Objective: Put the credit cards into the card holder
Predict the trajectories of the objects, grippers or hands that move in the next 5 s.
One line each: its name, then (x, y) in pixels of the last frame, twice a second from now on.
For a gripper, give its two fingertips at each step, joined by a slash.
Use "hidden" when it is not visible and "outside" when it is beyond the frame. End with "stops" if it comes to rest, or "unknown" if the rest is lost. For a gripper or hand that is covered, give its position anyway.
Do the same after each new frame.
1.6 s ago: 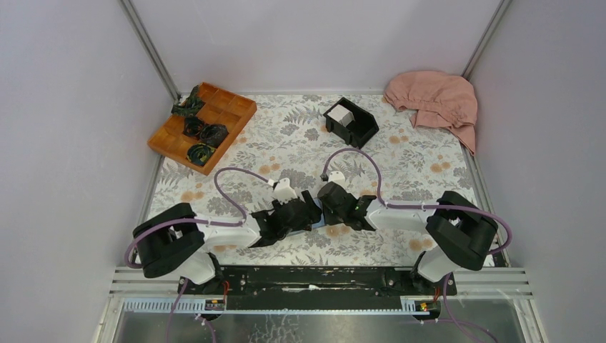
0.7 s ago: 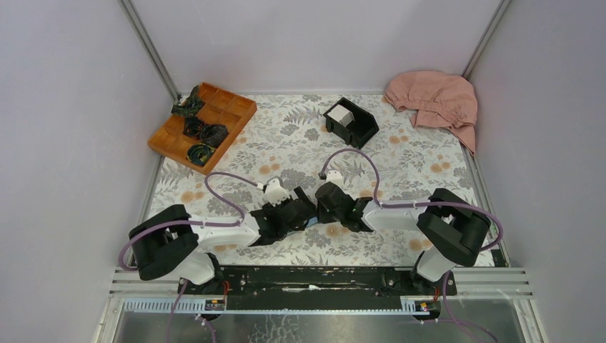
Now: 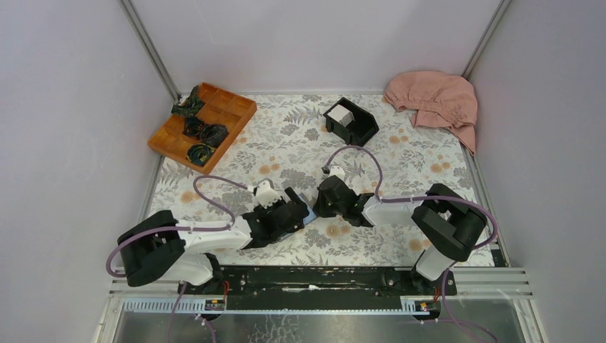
grey folding card holder with blue pockets: (297, 219) (298, 217) (299, 215) (300, 216) (301, 217) (304, 217) (308, 209) (309, 195) (311, 193) stops
black credit card: (294, 224) hidden hidden hidden hidden (303, 225) (305, 215) (306, 199) (308, 196) stops
robot's left gripper: (283, 216)/(303, 205) (279, 217)/(300, 208) (287, 222)/(309, 216) (293, 228)/(314, 224) (291, 228)/(311, 222) (290, 213)/(310, 205) (296, 198)/(315, 190) (299, 181)/(318, 174) (298, 177)/(318, 171) (290, 178)/(312, 171) (289, 179)/(311, 173)
robot's right gripper: (317, 208)/(317, 208) (318, 206)/(318, 206) (319, 204)/(319, 204) (319, 204)/(319, 204) (321, 204)/(321, 204) (325, 204)/(325, 204) (328, 196)/(328, 196) (330, 186)/(330, 186) (334, 185)/(335, 185) (341, 189)/(342, 189) (340, 182)/(341, 182)

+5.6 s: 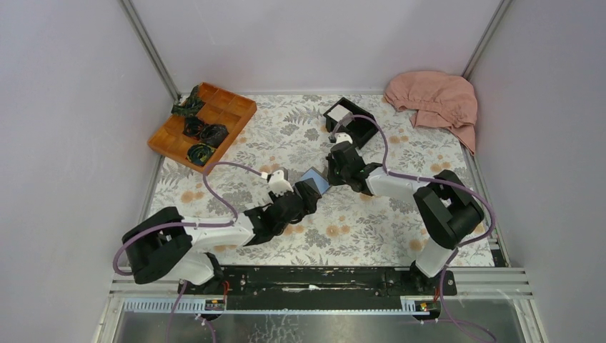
robot's left gripper: (299, 202)/(315, 197) (300, 206)/(315, 201) (303, 201)/(316, 197) (297, 201)/(310, 196) (288, 195)/(301, 188) (280, 193)/(294, 186) (283, 196)/(290, 193) (310, 202)/(310, 202) (307, 202)/(307, 202) (308, 195)/(308, 195) (308, 192)/(308, 192)

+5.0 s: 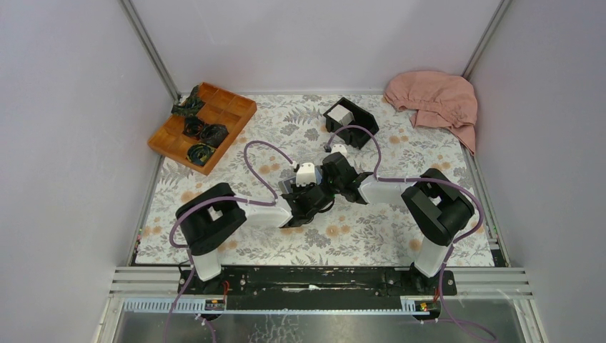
grey folding card holder with blue pockets: (304, 186) (304, 186) (304, 186) (304, 186) (304, 186) (304, 186) (305, 185) (307, 183) (310, 183) (315, 182) (318, 180)
black credit card: hidden hidden (305, 183) (305, 184) (305, 184) (305, 183) (307, 182) (310, 181) (314, 181) (320, 180) (324, 178)
robot's left gripper: (308, 192)/(308, 192) (308, 195)/(308, 195) (304, 188)/(304, 188) (290, 188)/(290, 188) (294, 189)/(294, 189) (297, 189)/(297, 189) (302, 189)/(302, 189) (305, 190)/(305, 190) (309, 189)/(309, 189) (313, 187)/(313, 187) (317, 183)/(317, 183)
robot's right gripper: (322, 186)/(322, 186) (322, 186)/(322, 186) (322, 186)/(322, 186) (322, 186)/(322, 186) (322, 186)/(322, 186) (322, 186)/(322, 186) (322, 186)/(322, 186) (322, 186)/(322, 186) (326, 187)/(327, 187) (328, 186)/(333, 185) (342, 190)/(352, 191)

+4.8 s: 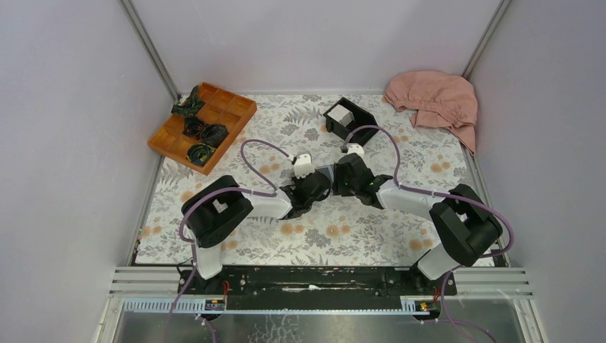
robot's left gripper: (315, 185)/(315, 185) (316, 183)/(316, 183) (315, 183)/(315, 183) (314, 184)/(314, 184) (313, 184)/(313, 184) (313, 184)/(313, 184) (312, 185)/(312, 185) (311, 184)/(311, 184) (311, 184)/(311, 184) (312, 184)/(312, 184) (290, 191)/(303, 185)
robot's right gripper: (334, 186)/(343, 186) (341, 185)/(350, 187) (336, 179)/(344, 181) (336, 178)/(344, 180) (335, 175)/(343, 178) (331, 172)/(339, 175) (330, 178)/(336, 181) (326, 188)/(331, 191) (329, 184)/(334, 187) stops

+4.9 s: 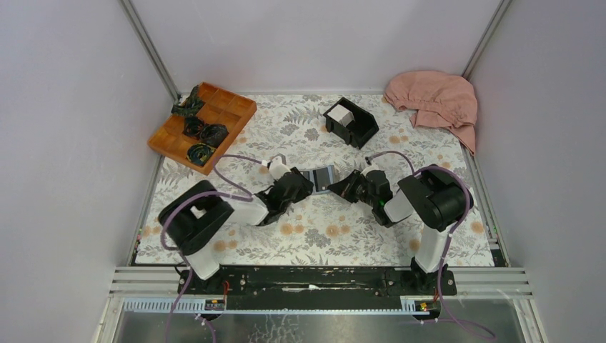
robot's left gripper: (302, 187)/(310, 182) (280, 194)/(295, 186) (292, 187)/(306, 179) (297, 190)/(309, 183) (294, 194)/(306, 187) (297, 191)/(307, 185) (295, 191)/(305, 186) (293, 190)/(304, 185) (301, 183)/(312, 180) (309, 179)/(320, 176) (314, 182)/(325, 179)

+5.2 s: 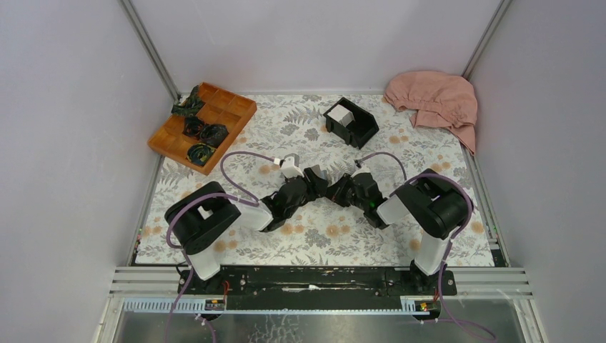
robot's left gripper: (315, 182)/(326, 179) (314, 187)/(323, 183) (308, 194)/(317, 190) (308, 191)/(318, 187) (309, 191)/(318, 187) (309, 191)/(318, 188) (309, 192)/(317, 189) (311, 193)/(314, 192) stops
robot's right gripper: (322, 192)/(322, 192) (318, 196)/(318, 196) (316, 198)/(316, 198) (316, 197)/(317, 198) (317, 198)/(322, 201) (326, 204)/(331, 207) (337, 200)/(342, 205) (332, 188)/(336, 195) (328, 186)/(332, 192) stops

